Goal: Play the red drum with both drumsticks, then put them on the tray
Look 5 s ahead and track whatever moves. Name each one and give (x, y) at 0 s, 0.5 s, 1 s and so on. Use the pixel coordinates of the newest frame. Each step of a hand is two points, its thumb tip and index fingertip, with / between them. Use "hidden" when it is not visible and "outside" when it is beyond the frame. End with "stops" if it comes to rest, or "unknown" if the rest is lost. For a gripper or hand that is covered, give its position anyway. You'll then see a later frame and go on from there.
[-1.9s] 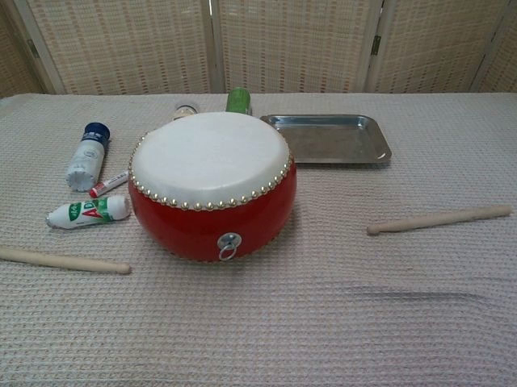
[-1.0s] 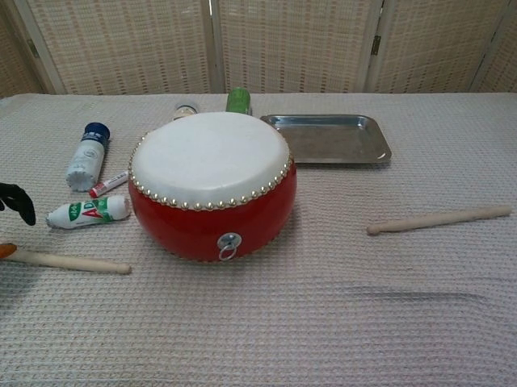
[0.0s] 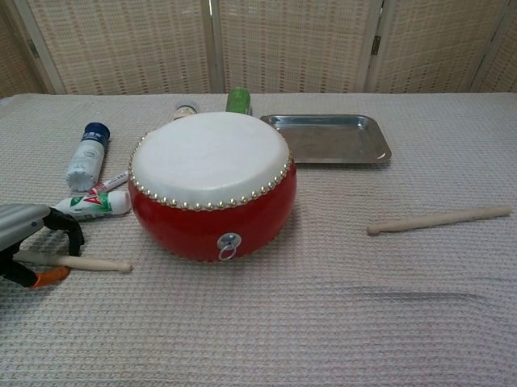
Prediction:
wooden drumstick: (57, 260) (51, 258) (27, 189) (3, 199) (0, 232) (0, 243) (0, 248) (0, 251) (0, 258) (0, 265) (0, 271)
left robot hand: (67, 270)/(74, 255) (63, 266)/(69, 251) (30, 185)/(37, 179) (0, 170)/(14, 161) (0, 173)/(22, 157) (0, 169)/(6, 159) (0, 177)/(4, 181) (0, 189)/(3, 198) (1, 206)/(6, 221) (7, 222)/(12, 243) (16, 236)/(16, 254)

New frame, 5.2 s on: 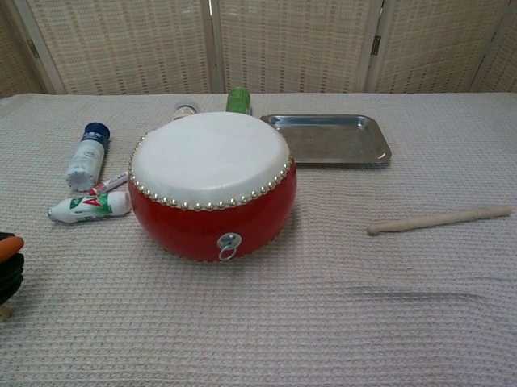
wooden drumstick: (439, 219) (439, 219) (439, 219) (439, 219) (439, 219) (439, 219) (438, 219) (424, 179) (433, 132) (438, 146) (437, 163)
left robot hand: (20, 241)/(18, 259) (40, 273)/(18, 269) (35, 262)/(15, 269) (23, 244)/(5, 252) outside outside outside outside outside outside outside
right robot hand: outside outside outside outside (483, 211)/(464, 185) (425, 230)/(408, 208) (410, 228)/(403, 215) (408, 172)/(405, 155) (441, 98)/(443, 87) (453, 105)/(440, 105) (457, 109)/(427, 117)

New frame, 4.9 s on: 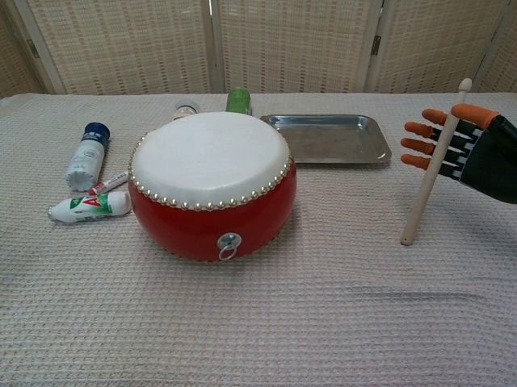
wooden drumstick: hidden hidden hidden hidden hidden hidden hidden (46, 114) (87, 108) (116, 139) (121, 142)
wooden drumstick: (435, 163) (442, 161) (452, 166) (444, 166) (423, 163) (393, 170) (382, 123) (331, 103) (299, 89) (288, 45) (285, 48)
left robot hand: outside outside outside outside outside outside outside (55, 128)/(38, 125) (86, 121)/(70, 117) (107, 147)/(95, 143) (113, 151)/(99, 147)
right robot hand: (454, 110)/(425, 114) (469, 108)/(437, 129) (431, 149)/(428, 176) (405, 181)/(394, 206) (376, 196)/(395, 189) (368, 193)/(380, 189) (364, 145)/(373, 136) (325, 124)/(330, 115) (300, 109)/(303, 100) (288, 68)/(293, 59) (285, 72)/(291, 62)

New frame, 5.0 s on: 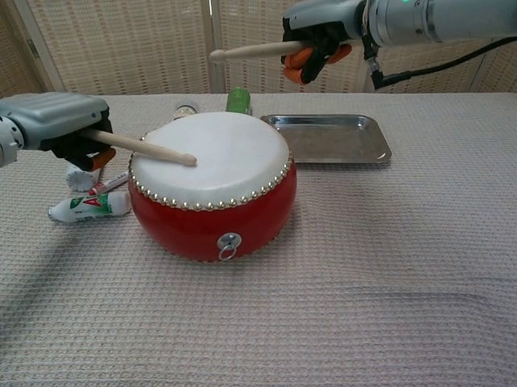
wooden drumstick: (121, 142) (97, 84) (120, 119) (103, 89) (123, 130) (80, 66) (52, 70) (37, 68) (26, 67) (36, 68) (97, 77)
wooden drumstick: (284, 48) (301, 114) (294, 68) (297, 111) (293, 74) (304, 113) (347, 76) (337, 108) (337, 150) (338, 156) (338, 156)
left robot hand: (113, 152)/(99, 147) (93, 100)/(77, 97) (111, 131)/(97, 127) (98, 106)/(82, 102) (113, 140)/(98, 137) (76, 86)/(61, 81) (56, 92)/(38, 87) (43, 90)/(25, 84) (32, 89)/(15, 82) (42, 91)/(25, 84) (92, 95)/(76, 90)
right robot hand: (285, 72)/(291, 62) (305, 132)/(307, 124) (296, 90)/(299, 81) (301, 133)/(303, 124) (294, 94)/(299, 86) (304, 129)/(307, 122) (340, 95)/(345, 87) (339, 128)/(341, 117) (331, 145)/(321, 123) (325, 126)/(311, 100) (332, 87)/(306, 54)

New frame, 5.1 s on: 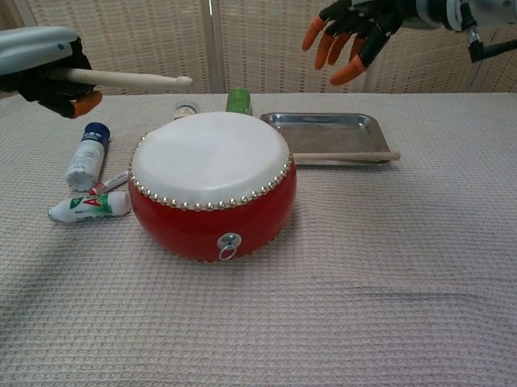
wooden drumstick: (106, 78) (147, 92) (165, 96) (179, 94) (183, 94) (185, 90) (191, 82) (202, 73) (241, 62) (312, 64) (346, 92)
left robot hand: (99, 96)/(83, 91) (127, 102)/(111, 97) (139, 104)/(126, 98) (151, 102)/(138, 95) (155, 103)/(143, 97) (155, 106)/(141, 99) (154, 118)/(148, 98) (145, 117)/(174, 50) (124, 108)/(152, 40) (98, 101)/(124, 30) (80, 101)/(104, 29)
right robot hand: (333, 81)/(305, 48) (293, 81)/(262, 44) (217, 123)/(200, 90) (189, 125)/(183, 89) (173, 107)/(176, 85) (172, 104)/(177, 82) (175, 98)/(181, 75) (185, 86)/(192, 65) (236, 76)/(239, 56) (305, 78)/(305, 58) (340, 104)/(338, 87)

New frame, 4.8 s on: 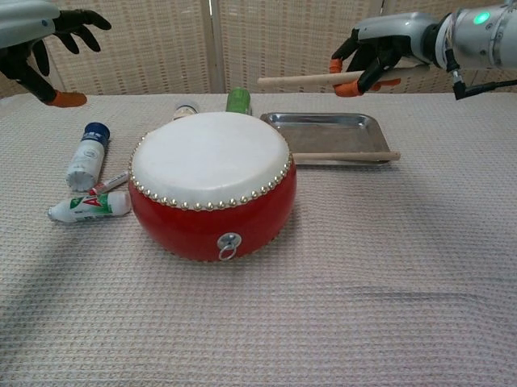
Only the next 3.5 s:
wooden drumstick: (343, 78) (350, 114) (342, 128) (329, 137) (326, 137) stops
left robot hand: (84, 100)/(109, 27) (74, 102)/(96, 31) (65, 104)/(87, 33) (57, 103)/(78, 33) (47, 99)/(67, 27) (25, 92)/(41, 17) outside outside
right robot hand: (336, 90)/(335, 73) (345, 123)/(343, 109) (337, 137)/(335, 124) (332, 143)/(319, 118) (329, 138)/(314, 108) (347, 111)/(330, 80) (449, 54)/(442, 28) outside

